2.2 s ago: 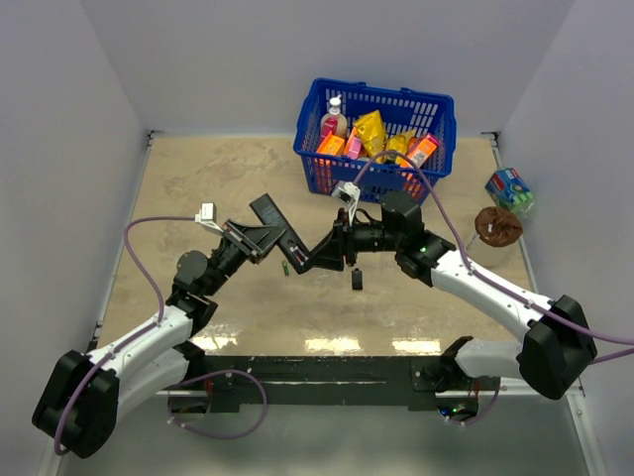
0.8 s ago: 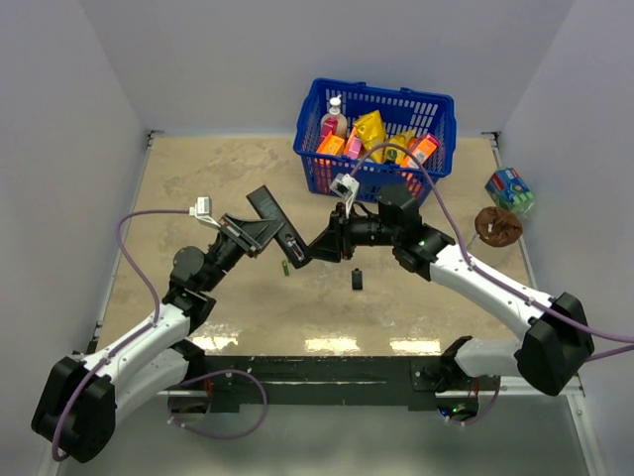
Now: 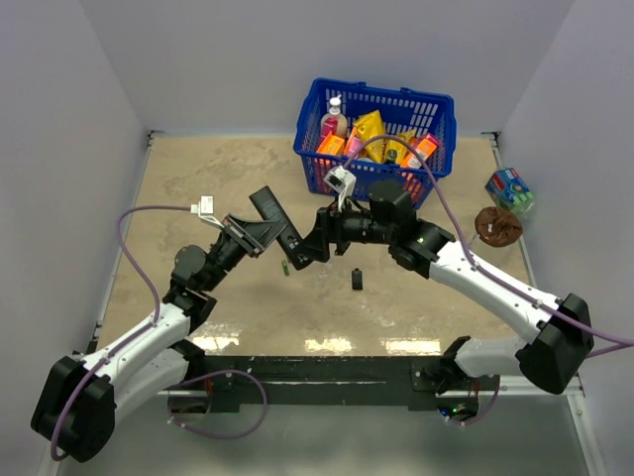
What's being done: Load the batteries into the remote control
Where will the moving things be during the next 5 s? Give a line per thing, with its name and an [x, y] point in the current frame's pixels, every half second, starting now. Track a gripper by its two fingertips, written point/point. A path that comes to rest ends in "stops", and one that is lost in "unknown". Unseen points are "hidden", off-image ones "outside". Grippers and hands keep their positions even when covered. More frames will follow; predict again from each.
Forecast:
black remote control: [280, 228] [282, 227] [283, 227] [283, 227] [283, 227] [278, 226] [266, 228] [267, 237] [268, 242] stops
robot's left gripper: [285, 221]/[286, 221] [287, 220]/[287, 220] [287, 220]/[287, 219] [288, 221]/[289, 221] [289, 222]/[290, 222] [282, 219]/[284, 220] [268, 222]/[271, 222] [270, 233]/[273, 233] [272, 237]/[274, 237] stops
robot's right gripper: [294, 250]/[306, 238] [290, 241]/[299, 234] [289, 241]/[294, 238] [290, 244]/[295, 240] [286, 251]/[294, 243] [291, 250]/[310, 233] [332, 242]/[361, 235] [352, 271]/[371, 268] [352, 277]/[361, 275] [347, 277]/[355, 274] [348, 287]/[357, 283]

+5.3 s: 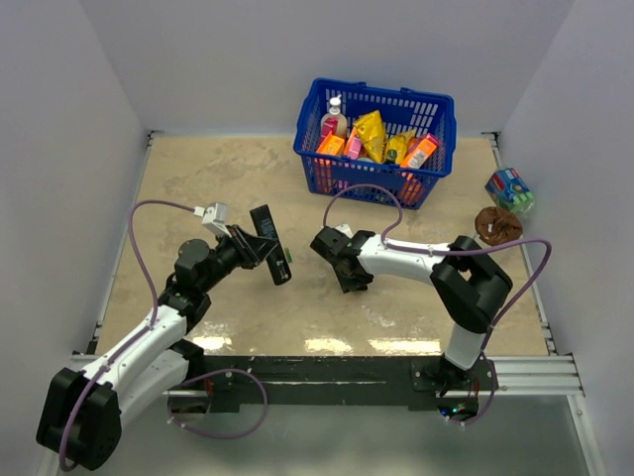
black remote control: [270, 245] [271, 245] [271, 245] [271, 245] [271, 244] [267, 239] [265, 239] [265, 239] [261, 241] [256, 244] [248, 247]
black battery cover: hidden hidden hidden hidden hidden [313, 266] [301, 280] [295, 273] [297, 273] [297, 273] hidden
robot's left gripper: [274, 240]/[276, 240] [274, 240]/[277, 239] [275, 239]/[277, 239] [275, 239]/[277, 239] [274, 239]/[277, 239] [270, 234]/[273, 234] [268, 233]/[270, 233] [268, 233]/[270, 233] [266, 235]/[269, 235] [257, 238]/[260, 237] [248, 242]/[251, 242]
robot's right gripper: [353, 287]/[361, 283] [361, 289]/[368, 285] [363, 290]/[370, 285] [365, 288]/[367, 287] [347, 273]/[347, 273] [310, 264]/[310, 264] [301, 277]/[301, 277] [313, 297]/[313, 297] [313, 276]/[318, 275] [298, 258]/[308, 253] [292, 268]/[302, 261]

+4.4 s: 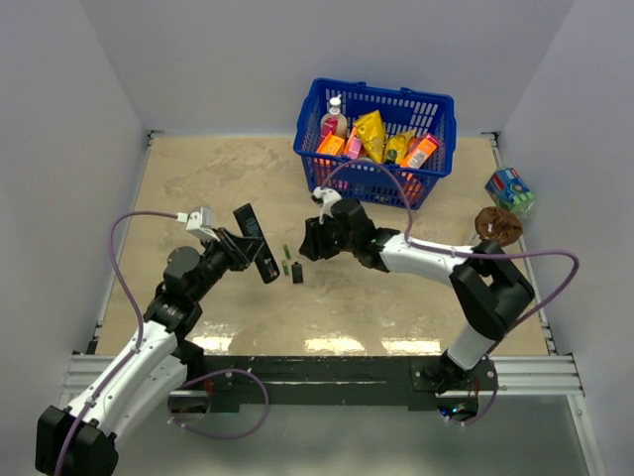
black remote control: [257, 244] [249, 247] [240, 250] [226, 251] [223, 253] [222, 256] [229, 250] stops
robot's left gripper: [259, 238]/[262, 238] [248, 241]/[251, 241] [242, 244]/[245, 244] [226, 246]/[229, 244] [223, 248]/[227, 247] [223, 251]/[226, 250] [228, 248]/[231, 247] [237, 242]/[240, 241] [235, 247]/[238, 246] stops
robot's right gripper: [300, 251]/[310, 247] [294, 269]/[304, 262] [292, 281]/[301, 272] [292, 286]/[299, 277] [301, 282]/[305, 274] [306, 275]/[307, 273] [308, 272]/[308, 272] [299, 265]/[303, 260] [298, 280]/[302, 273] [295, 274]/[299, 267] [294, 273]/[299, 268]

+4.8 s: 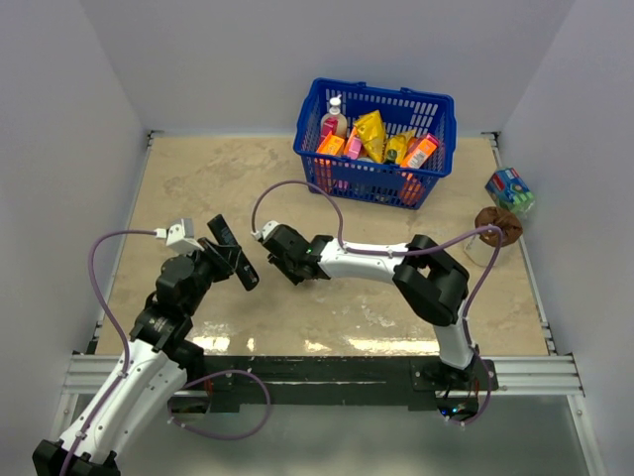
black remote control: [233, 253] [234, 252] [247, 245] [253, 240] [247, 243] [250, 268] [254, 287] [254, 292] stops
black battery cover: hidden hidden hidden hidden [300, 278] [297, 279] [300, 276] [302, 273] [303, 264] [301, 244] [299, 237]
robot's left gripper: [234, 248]/[238, 246] [234, 247]/[237, 246] [244, 239]/[248, 239] [259, 235]/[262, 236] [248, 237]/[251, 237] [251, 267]/[254, 266] [259, 277]/[262, 276] [253, 288]/[259, 285] [238, 293]/[255, 281] [236, 231]/[261, 241] [274, 221]/[291, 253]
robot's right gripper: [294, 273]/[299, 267] [297, 270]/[299, 268] [298, 259]/[298, 259] [306, 256]/[306, 256] [292, 279]/[292, 279] [292, 280]/[292, 280] [298, 277]/[298, 277] [300, 274]/[300, 274] [301, 270]/[301, 270] [298, 243]/[298, 243] [296, 238]/[296, 238]

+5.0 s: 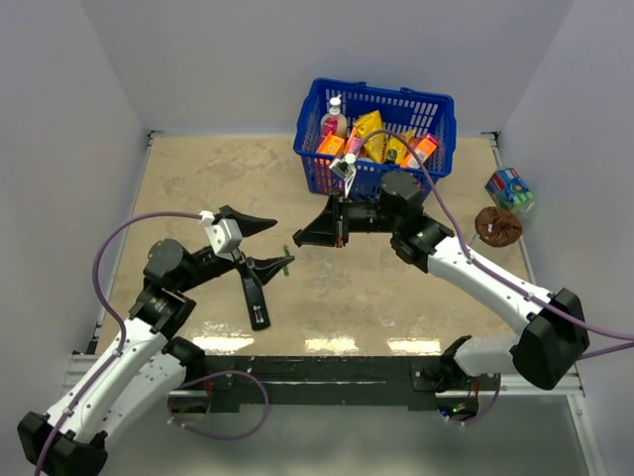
black battery cover: [299, 238] [299, 238] [299, 237] [298, 236] [279, 250] [261, 272] hidden hidden hidden hidden hidden
robot's left gripper: [277, 222]/[293, 255] [287, 220]/[300, 244] [295, 228]/[302, 242] [295, 229]/[301, 240] [274, 236]/[283, 240] [250, 278]/[260, 274] [253, 308]/[263, 303] stops
robot's right gripper: [296, 239]/[296, 239] [295, 238]/[295, 238] [294, 235]/[294, 235] [294, 234]/[295, 234] [300, 226]/[313, 219] [327, 229]/[353, 221] [337, 244]/[364, 235] stops

